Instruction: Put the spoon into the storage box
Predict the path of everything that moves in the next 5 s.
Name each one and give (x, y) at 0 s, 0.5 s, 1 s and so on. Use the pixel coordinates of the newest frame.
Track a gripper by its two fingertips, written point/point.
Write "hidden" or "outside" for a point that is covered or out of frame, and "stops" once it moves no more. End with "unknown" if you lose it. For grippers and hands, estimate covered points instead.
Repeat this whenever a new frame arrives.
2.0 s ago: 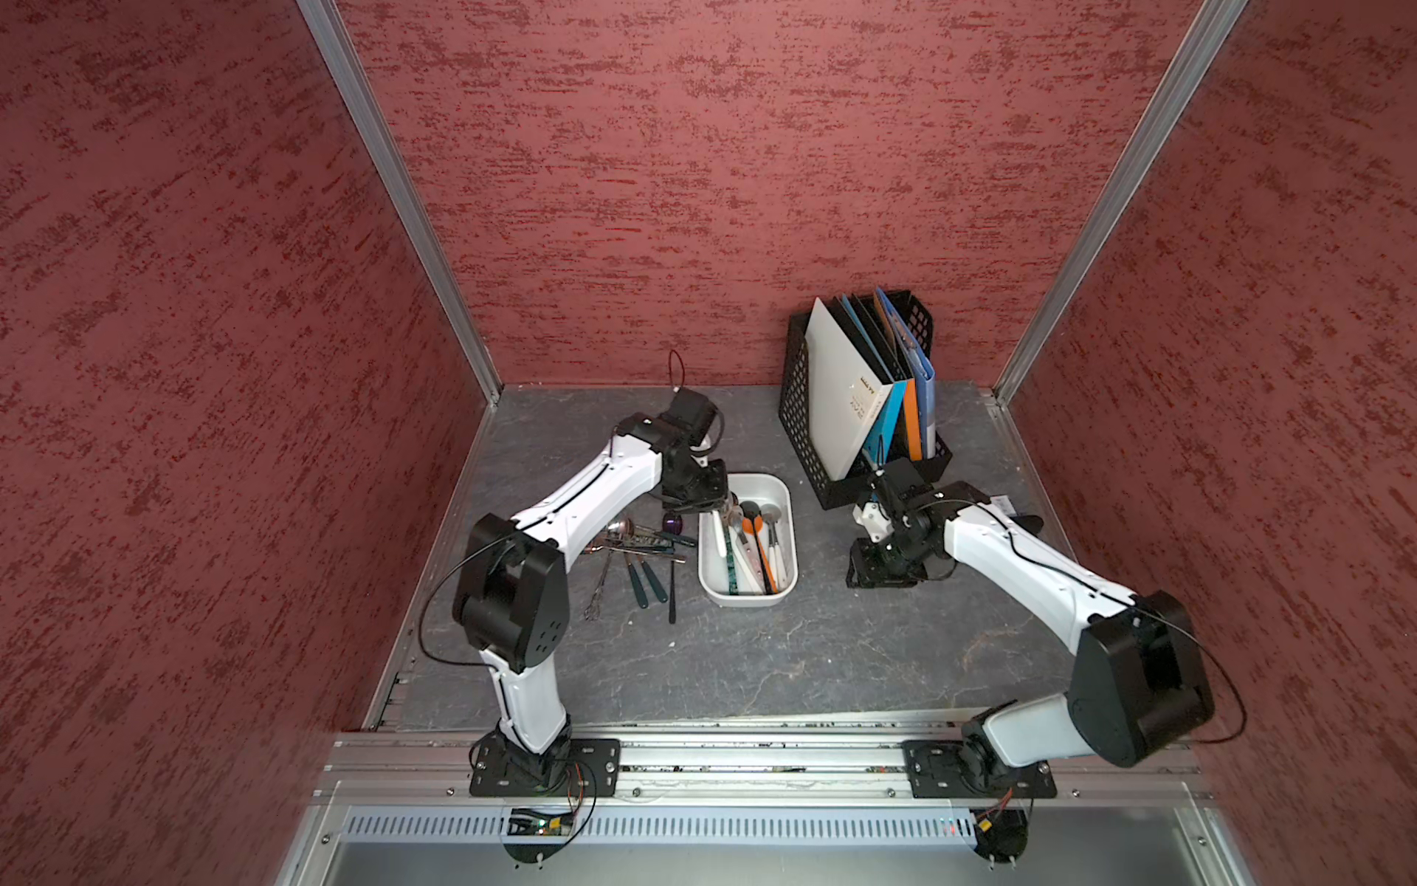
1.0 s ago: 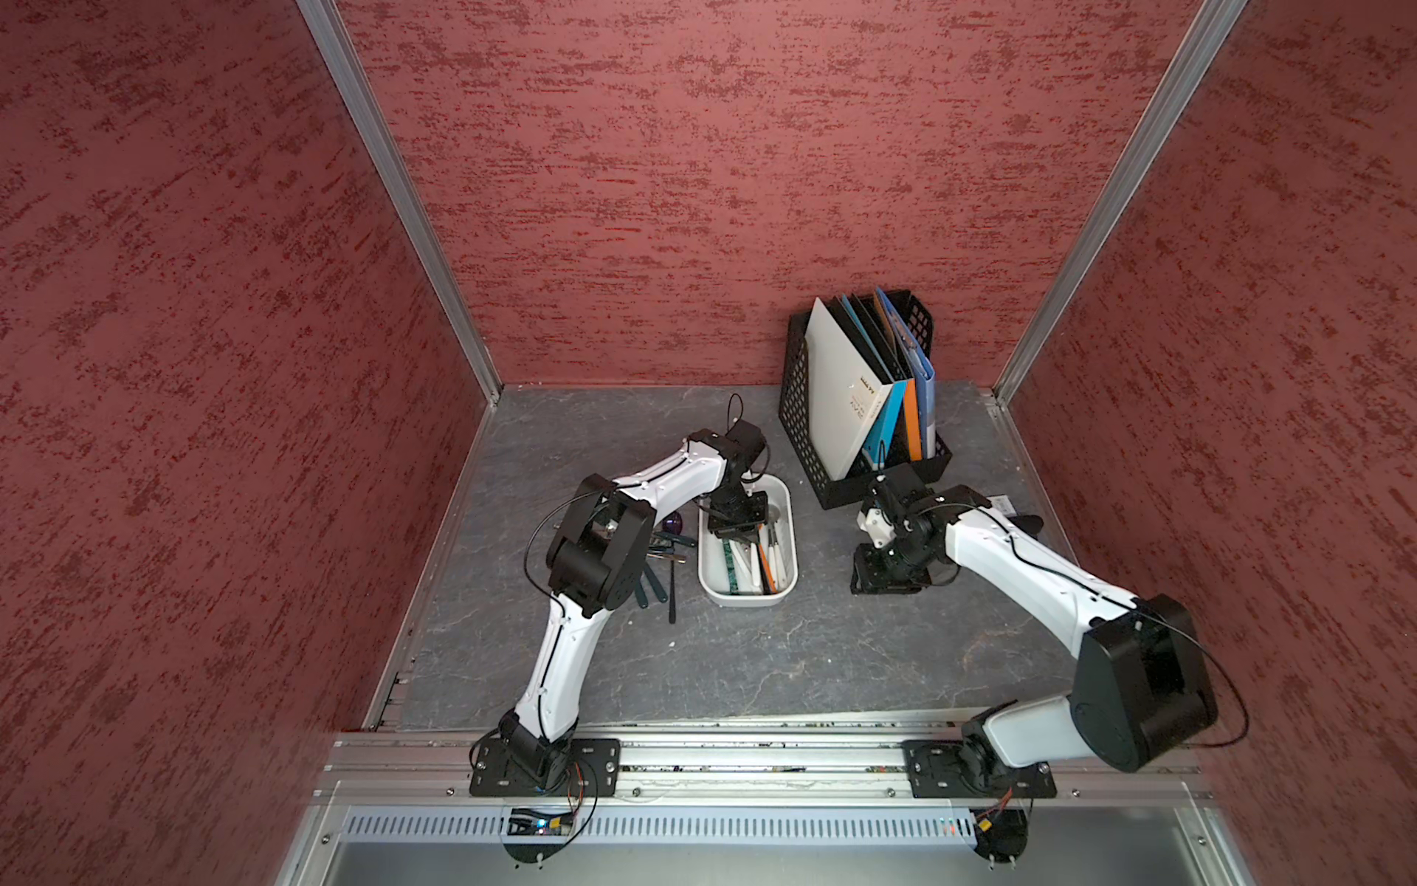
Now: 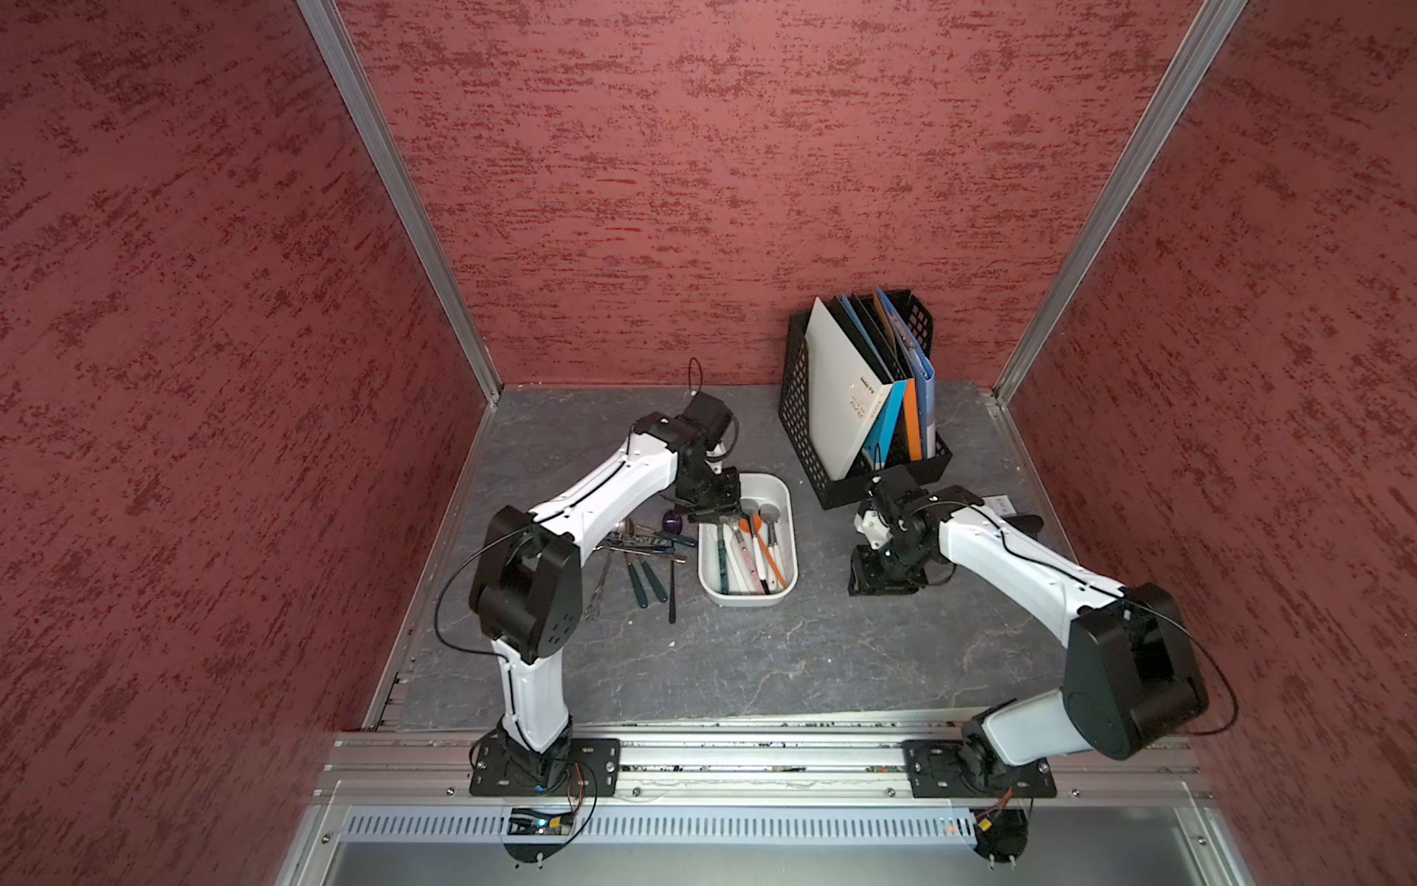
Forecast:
robot's left gripper: (718, 519)/(739, 515) (615, 551)/(633, 534) (608, 568)/(621, 548) (606, 562)/(616, 544) (613, 558)/(621, 544) (616, 554)/(620, 547) (614, 556)/(615, 553) (607, 554)/(608, 552) (611, 564)/(612, 562) (610, 567)/(620, 558) (610, 572)/(624, 560)

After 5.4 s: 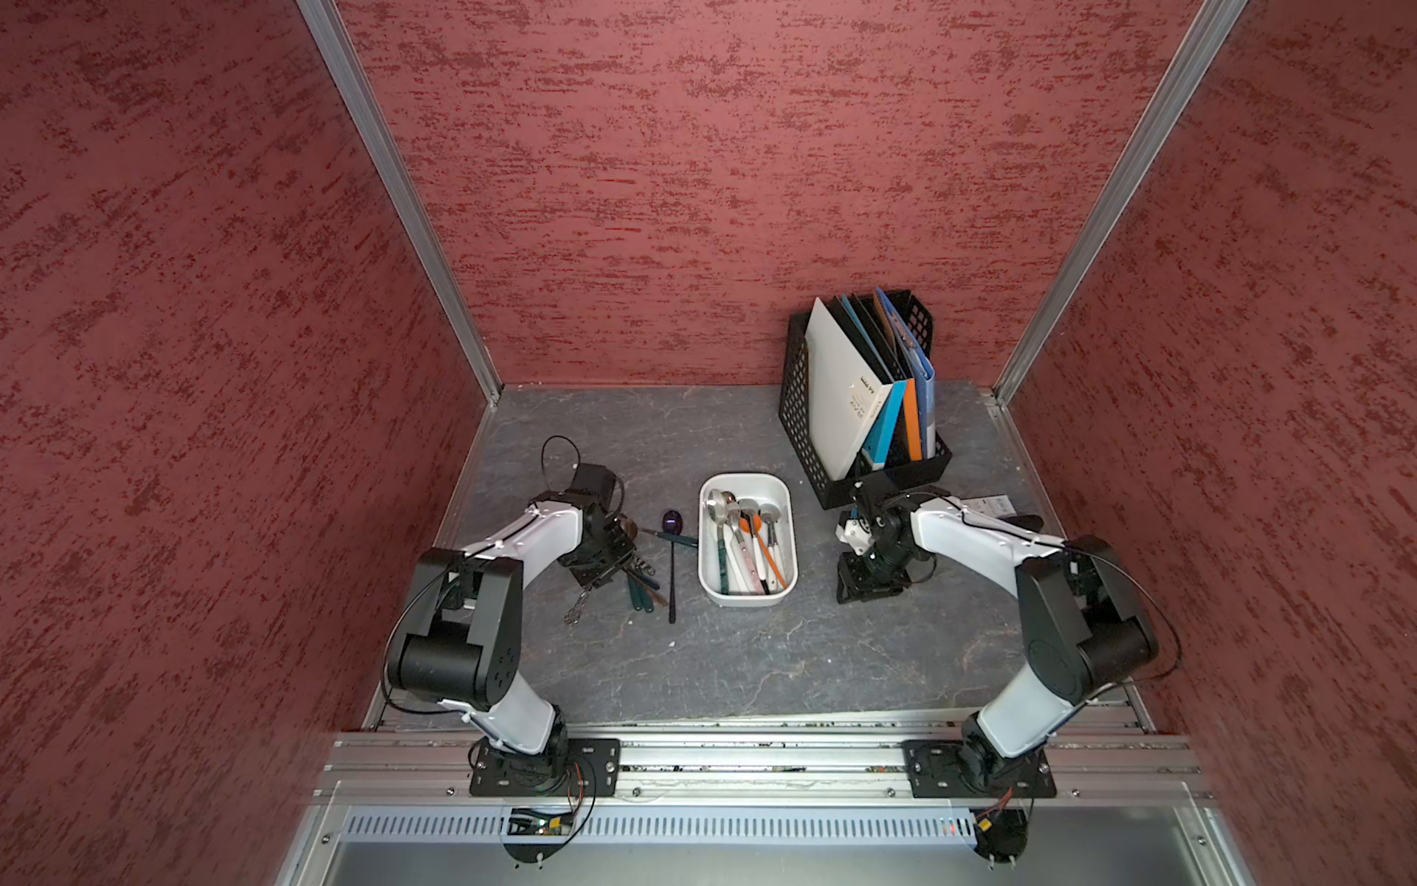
copper spoon: (631, 571) (624, 583) (618, 591) (618, 591) (613, 594) (613, 594) (613, 594) (611, 594) (617, 587) (667, 555) (710, 539)
robot's left gripper: (610, 578)/(625, 566) (605, 587)/(619, 576) (604, 592)/(618, 582) (603, 597)/(618, 587) (602, 597)/(616, 588) (604, 590)/(611, 585) (608, 587)/(610, 586) (601, 583)/(603, 581) (606, 579)/(609, 578) (663, 529)/(665, 528) (734, 522)/(736, 522)

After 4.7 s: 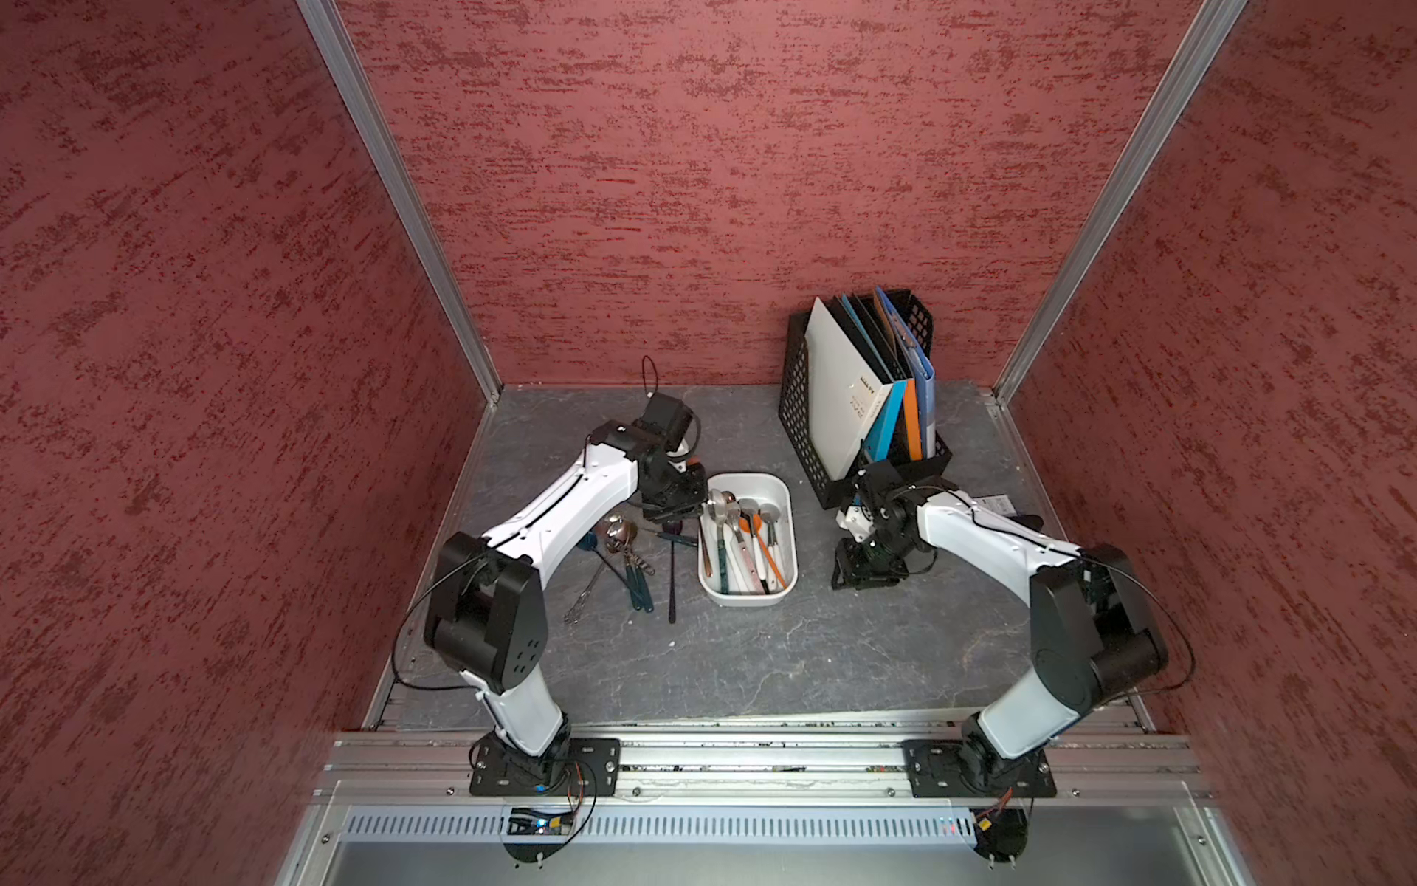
copper spoon: (697, 536) (718, 541) (738, 546) (748, 549) stops
dark blue spoon: (611, 569) hidden hidden hidden (611, 569) (611, 569) (610, 572) (610, 574) (608, 575) (607, 568) (643, 552)
robot's left gripper: (698, 512)/(701, 512) (742, 538)/(744, 538) (744, 541)/(747, 540) (737, 543)/(750, 541) (653, 533)/(673, 524) (598, 592)/(615, 575) (602, 582)/(619, 565) (607, 580)/(617, 571) (609, 578)/(611, 577) (606, 565)/(607, 564) (660, 531)/(661, 531)

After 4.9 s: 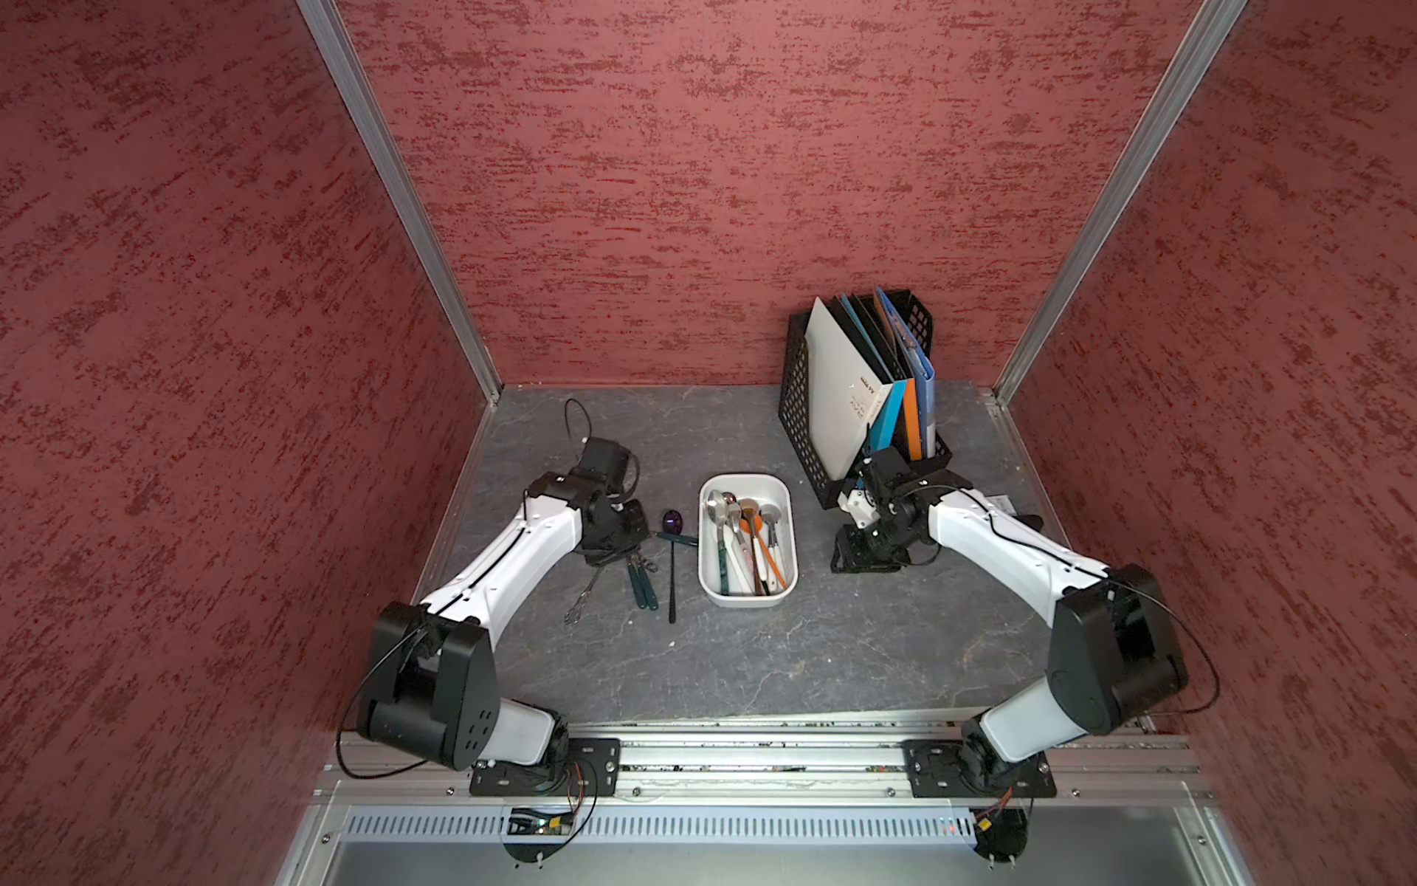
dark blue spoon: (624, 554) (717, 543) (740, 548) stops
short silver spoon: (631, 547) (631, 547) (631, 547) (631, 547) (631, 547) (631, 547) (631, 547) (629, 547) (627, 543) (661, 537) (715, 541)
robot's left gripper: (637, 547)/(638, 546) (739, 534)/(740, 533) (745, 550)/(746, 550) (736, 552)/(753, 550) (669, 535)/(692, 529) (619, 558)/(637, 541) (619, 562)/(632, 547) (623, 552)/(628, 547) (618, 547)/(622, 543) (674, 527)/(681, 525) (727, 553)/(734, 552)

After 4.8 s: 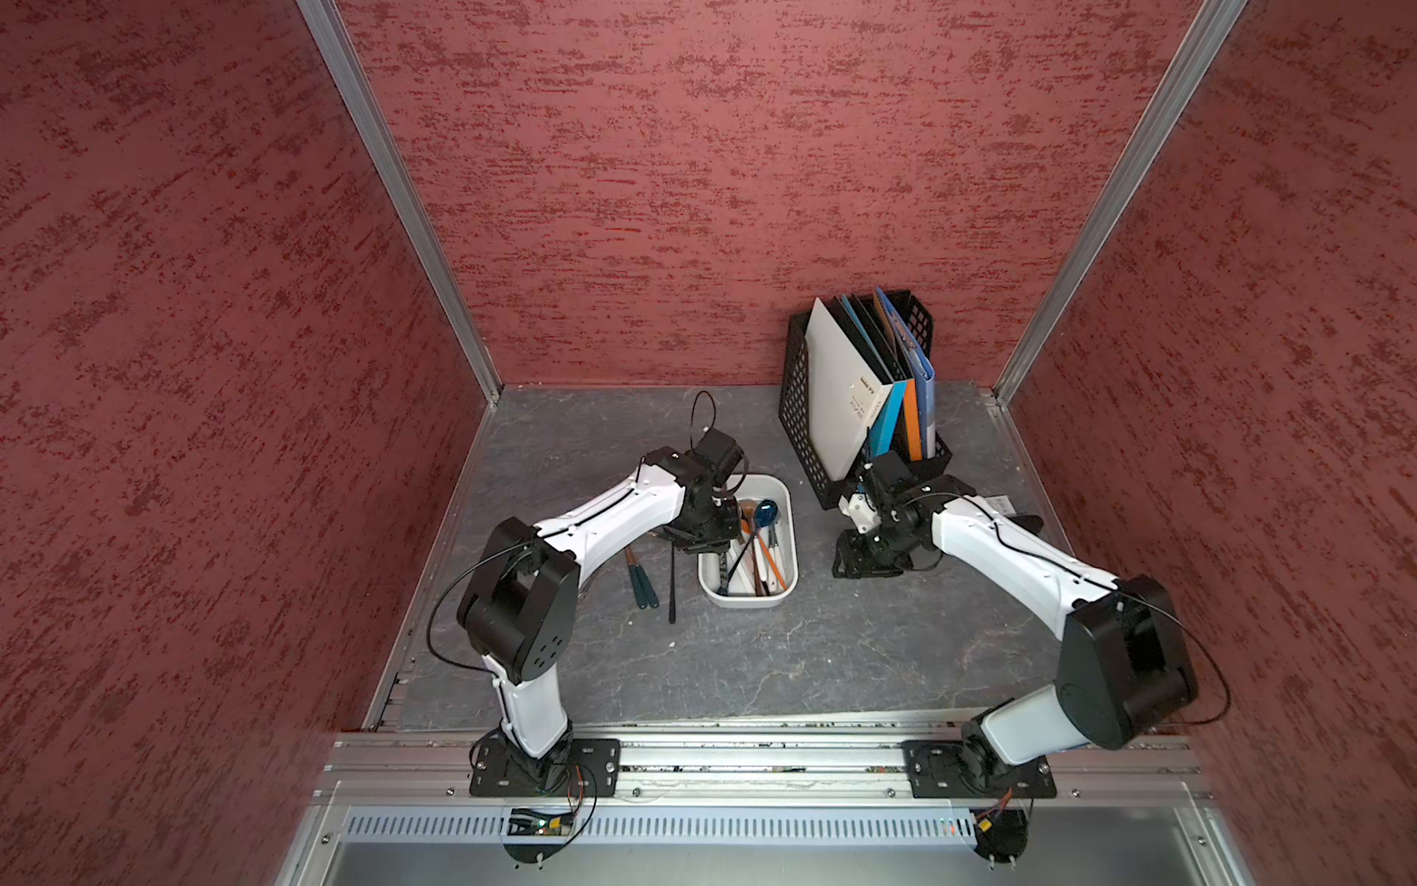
long ornate silver spoon: (591, 578) hidden hidden hidden (591, 578) (591, 578) (596, 583) (602, 583) (602, 583) (616, 574) (658, 554)
robot's left gripper: (720, 547)/(726, 546) (731, 556)/(738, 555) (726, 563)/(735, 562) (694, 538)/(725, 537) (590, 569)/(628, 563) (580, 583)/(616, 578) (591, 585)/(604, 583) (602, 585)/(605, 584) (603, 586)/(605, 586) (612, 580)/(614, 580) (664, 548)/(666, 548)

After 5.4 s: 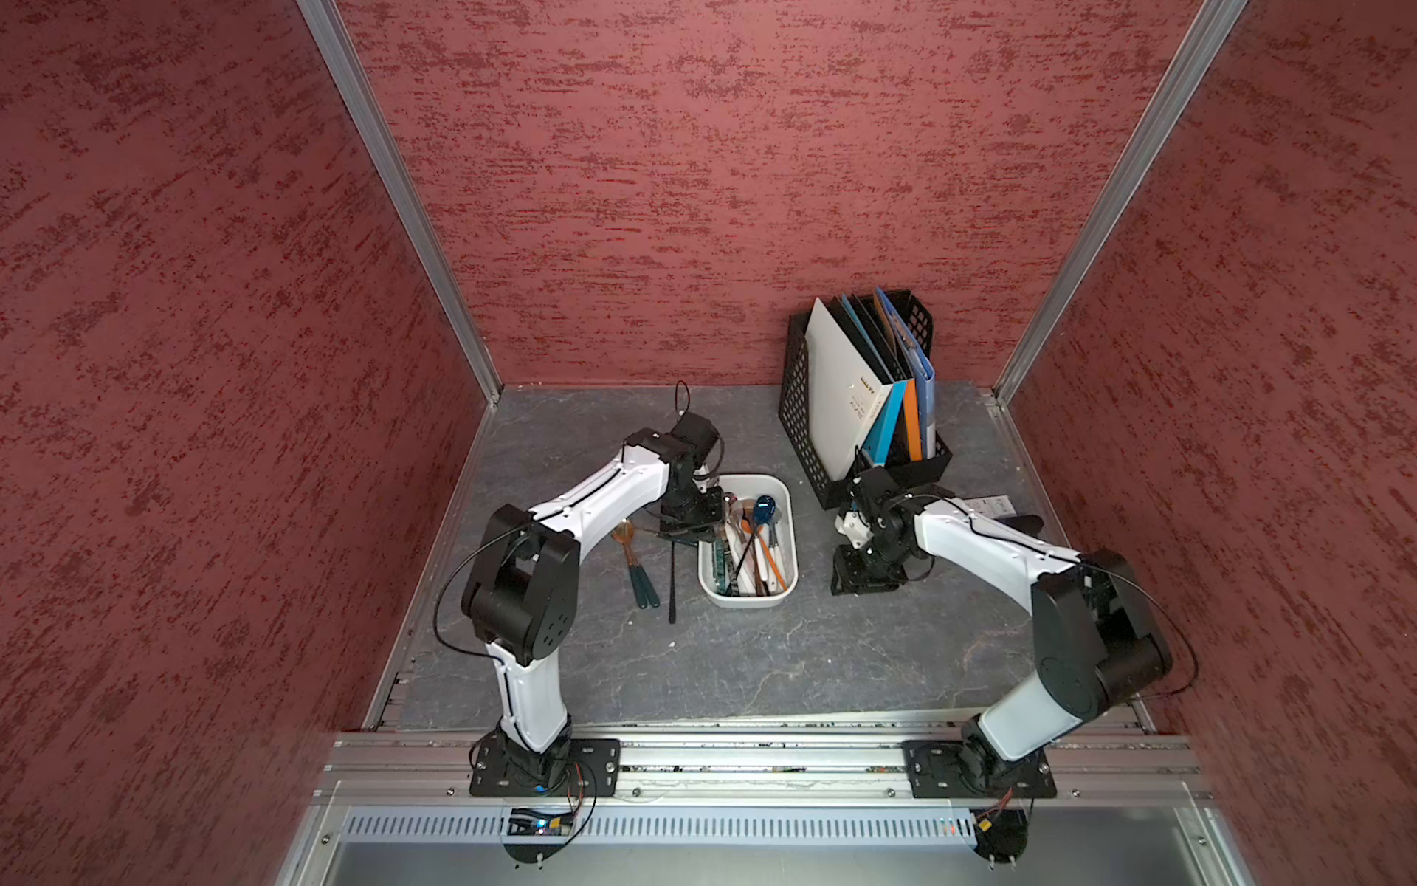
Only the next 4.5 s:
robot's left gripper: (712, 538)/(713, 537) (726, 549)/(727, 549) (723, 553)/(733, 551) (704, 526)/(727, 521) (612, 576)/(638, 565) (609, 607)/(634, 595) (634, 577)/(658, 567) (642, 582)/(665, 573) (646, 583)/(659, 578) (647, 583)/(654, 580)

